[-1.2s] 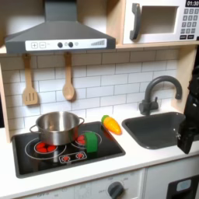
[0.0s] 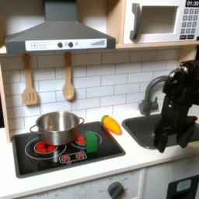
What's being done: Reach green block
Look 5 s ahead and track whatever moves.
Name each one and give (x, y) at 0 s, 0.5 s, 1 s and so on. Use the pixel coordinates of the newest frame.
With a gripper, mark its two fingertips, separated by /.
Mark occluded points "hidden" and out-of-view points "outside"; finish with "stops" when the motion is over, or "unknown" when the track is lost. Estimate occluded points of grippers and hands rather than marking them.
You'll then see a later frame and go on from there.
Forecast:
gripper: (160, 148)/(178, 143) (147, 145)/(164, 140) (134, 142)/(151, 137) (121, 138)/(138, 134) (109, 135)/(127, 131) (99, 133)/(116, 129) (92, 132)/(109, 129) (87, 132)/(104, 128) (85, 133)/(101, 130) (85, 133)/(101, 130) (82, 136)/(98, 132)

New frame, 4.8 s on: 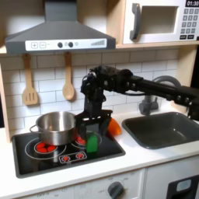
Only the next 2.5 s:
gripper: (83, 135)/(99, 131) (82, 137)/(98, 133) (82, 139)/(98, 135) (83, 141)/(99, 138) (83, 145)/(99, 142) (82, 148)/(97, 144)

